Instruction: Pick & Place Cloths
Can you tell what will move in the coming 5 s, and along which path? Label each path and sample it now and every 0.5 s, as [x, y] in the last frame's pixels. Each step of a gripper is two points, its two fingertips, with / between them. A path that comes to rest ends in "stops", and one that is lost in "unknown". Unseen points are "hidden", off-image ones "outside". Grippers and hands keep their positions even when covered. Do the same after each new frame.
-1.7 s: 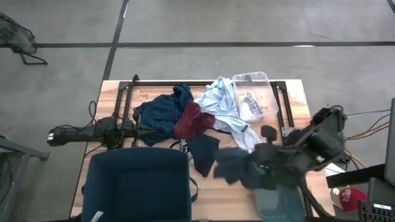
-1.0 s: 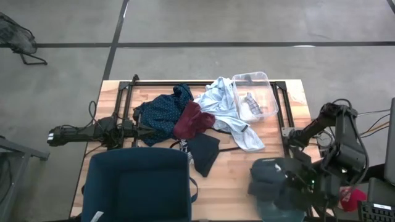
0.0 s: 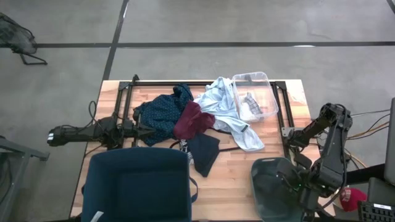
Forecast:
navy underwear with lettered waistband: [201, 152] [201, 152] [201, 152] [201, 152] [201, 152] [201, 152] [201, 152] [201, 152] [202, 152] [206, 158] [216, 167]
robot's right gripper: [282, 179]/[283, 178] [268, 176]/[271, 170] [242, 169]/[244, 162] [222, 165]/[223, 158] [214, 152]/[218, 142] [208, 153]/[212, 141] [196, 158]/[199, 146] [193, 156]/[196, 147] [198, 154]/[198, 153] [205, 159]/[205, 158] [216, 166]/[217, 165]

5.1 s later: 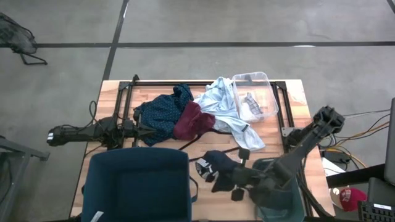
navy underwear with lettered waistband: [218, 170] [227, 173] [245, 174] [264, 178] [272, 184] [272, 186] [272, 188] stops
robot's right gripper: [219, 168]/[219, 167] [227, 174]/[227, 173] [244, 173]/[244, 172] [269, 173]/[269, 172] [283, 182]/[283, 182] [273, 194]/[273, 193] [268, 195]/[268, 194] [265, 196]/[267, 189] [260, 196]/[263, 186] [238, 178]/[241, 168] [222, 161]/[226, 151]

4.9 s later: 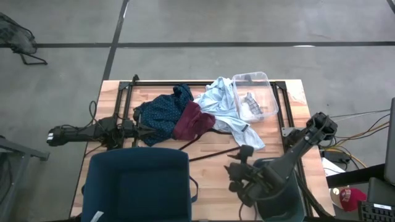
maroon cloth: [192, 121] [192, 121] [192, 121] [192, 122] [193, 122] [194, 122] [202, 127] [223, 149] [236, 174] [272, 196] [272, 197]
robot's right gripper: [224, 165]/[227, 155] [215, 147]/[218, 138] [209, 130]/[212, 122] [205, 124]/[209, 116] [206, 127]/[209, 120] [209, 124]/[209, 124] [214, 123]/[214, 123] [225, 136]/[225, 136] [250, 162]/[250, 162] [281, 188]/[280, 188] [289, 191]/[289, 191]

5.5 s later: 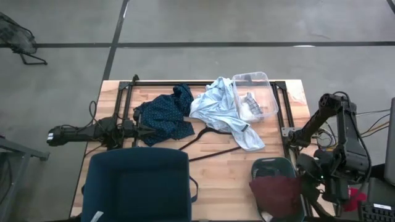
robot's right gripper: [304, 179]/[304, 179] [292, 173]/[292, 173] [277, 182]/[277, 182] [268, 190]/[268, 190] [270, 190]/[270, 190] [272, 186]/[274, 182] [261, 188]/[264, 178] [245, 176]/[248, 164] [230, 158]/[232, 148] [227, 134]/[231, 124] [215, 139]/[215, 129]

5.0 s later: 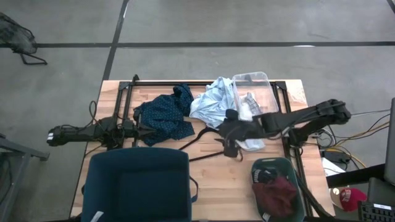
light blue shirt: [225, 113] [225, 113] [225, 113] [225, 113] [225, 113] [225, 113] [225, 113] [224, 112] [223, 111] [217, 112] [204, 111]
robot's left gripper: [157, 129]/[157, 130] [157, 129]/[157, 130] [157, 129]/[157, 130] [157, 129]/[157, 130] [157, 129]/[157, 130] [157, 129]/[157, 130] [157, 129]/[157, 130] [157, 129]/[157, 130] [157, 129]/[157, 130] [151, 123]/[151, 124] [150, 113]/[150, 117]
robot's right gripper: [215, 139]/[215, 129] [225, 133]/[226, 124] [223, 135]/[224, 125] [217, 132]/[218, 120] [215, 124]/[216, 113] [217, 121]/[219, 111] [214, 122]/[217, 114] [216, 116]/[220, 108] [214, 117]/[214, 116] [210, 111]/[210, 111] [207, 97]/[207, 97]

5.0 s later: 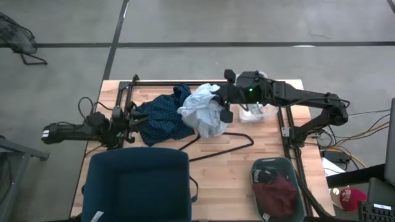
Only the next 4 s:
light blue shirt: [204, 111] [198, 114] [193, 117] [198, 124] [197, 125] [194, 122] [179, 113] [143, 111] [120, 123]
robot's left gripper: [150, 113]/[150, 117] [162, 105]/[165, 115] [178, 99]/[181, 111] [190, 102]/[193, 117] [187, 97]/[189, 110] [191, 101]/[192, 103] [171, 90]/[171, 93] [113, 75]/[111, 78] [119, 128]/[115, 131]
robot's right gripper: [207, 97]/[207, 97] [204, 85]/[204, 85] [188, 94]/[188, 94] [185, 105]/[185, 105] [187, 109]/[187, 109] [185, 109]/[185, 107] [205, 112]/[203, 105] [211, 122]/[208, 115] [213, 118]/[213, 116]

